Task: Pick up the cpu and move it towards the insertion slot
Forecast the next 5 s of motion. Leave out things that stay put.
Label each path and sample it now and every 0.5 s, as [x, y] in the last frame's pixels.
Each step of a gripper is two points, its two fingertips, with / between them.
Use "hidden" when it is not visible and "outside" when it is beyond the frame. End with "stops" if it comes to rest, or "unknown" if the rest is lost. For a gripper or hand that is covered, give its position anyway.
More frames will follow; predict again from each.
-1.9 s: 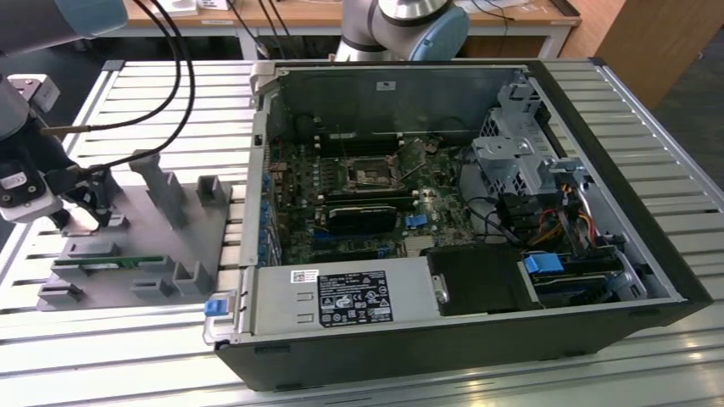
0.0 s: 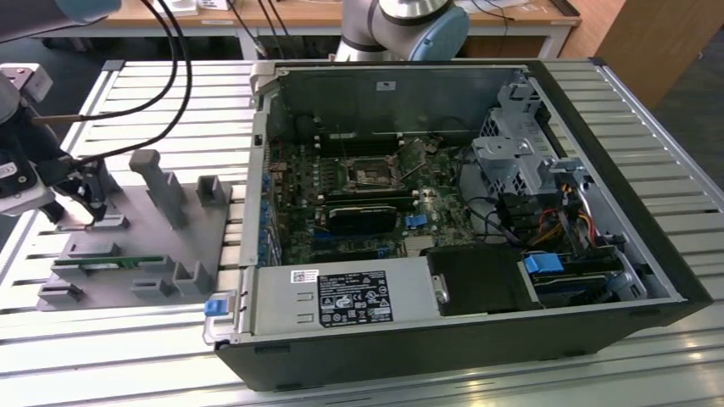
silver square CPU: [77, 215] [75, 213] [73, 212] [72, 210] [70, 209] [68, 206] [66, 204] [64, 202] [62, 200] stops
gripper: [98, 215]/[61, 216] [97, 213]/[60, 215] [95, 212]/[59, 214] [94, 211]/[58, 212] [93, 210]/[56, 211] [92, 208]/[55, 209] [90, 205]/[53, 207] [89, 203]/[51, 204] [87, 200]/[49, 202] stops

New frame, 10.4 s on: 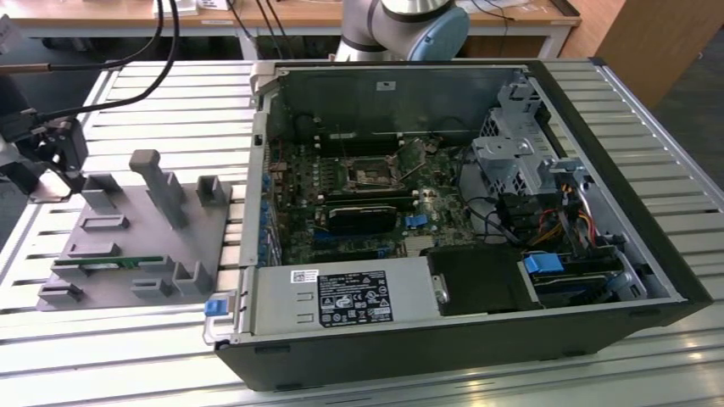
silver square CPU: [50, 187] [46, 182] [42, 176] [36, 170] [28, 162] [21, 152] [12, 141] [5, 132] [1, 122] [0, 112] [0, 108]
gripper: [76, 187]/[36, 188] [72, 183]/[32, 184] [68, 177]/[27, 178] [63, 170]/[21, 172] [57, 162]/[14, 163] [49, 153]/[5, 154] [42, 143]/outside [34, 133]/outside [25, 122]/outside [16, 110]/outside [8, 100]/outside

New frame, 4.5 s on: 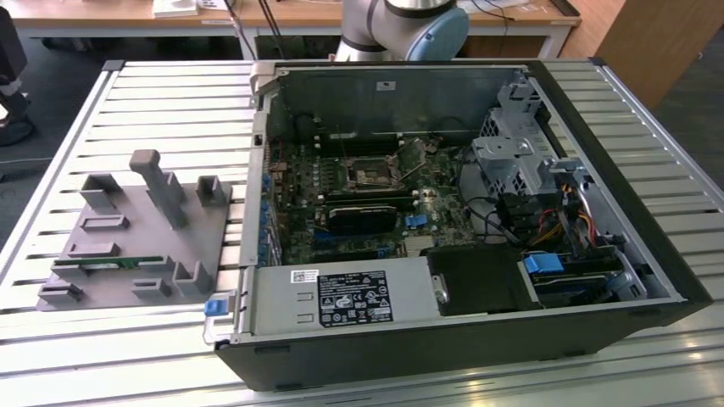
silver square CPU: [0, 112] [0, 108] [0, 104] [0, 102] [0, 101] [0, 99] [4, 99] [9, 99] [13, 99] [18, 99] [21, 99]
gripper: [16, 110]/outside [8, 100]/outside [14, 100]/outside [18, 100]/outside [23, 100]/outside [30, 100]/outside [36, 100]/outside [40, 100]/outside [44, 99]/outside [48, 99]/outside [51, 99]/[1, 100]

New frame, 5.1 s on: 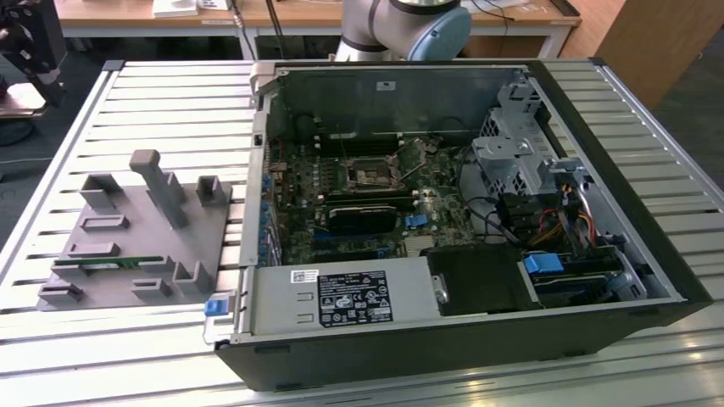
silver square CPU: [22, 99] [25, 99] [29, 99] [35, 99] [39, 99] [43, 99] [47, 98] [52, 98] [56, 98] [61, 98] [66, 98]
gripper: [52, 99]/[2, 100] [55, 99]/[6, 100] [60, 99]/[10, 100] [66, 99]/[16, 100] [70, 99]/[21, 99] [74, 99]/[25, 99] [78, 99]/[29, 99] [83, 99]/[34, 99] [88, 98]/[39, 99] [93, 98]/[44, 99] [97, 98]/[48, 99]

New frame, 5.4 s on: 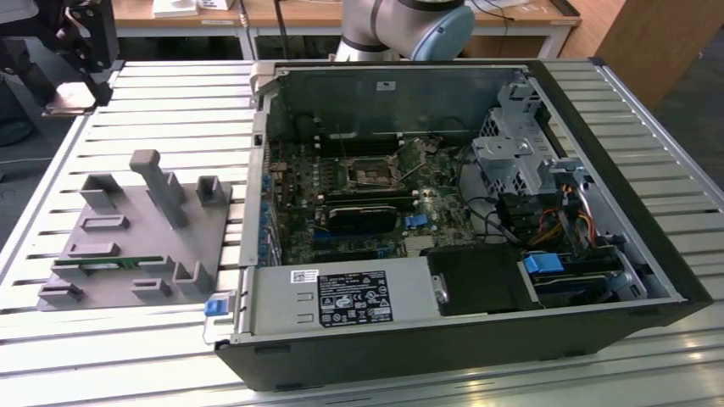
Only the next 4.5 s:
silver square CPU: [70, 98] [75, 98] [80, 97] [85, 97] [94, 97] [105, 96] [117, 96] [129, 96] [138, 96] [144, 96]
gripper: [100, 98]/[52, 99] [105, 98]/[57, 98] [110, 98]/[61, 98] [114, 98]/[66, 98] [121, 98]/[73, 98] [134, 97]/[86, 98] [146, 97]/[98, 97] [158, 97]/[111, 97] [167, 96]/[120, 97] [174, 96]/[127, 97]

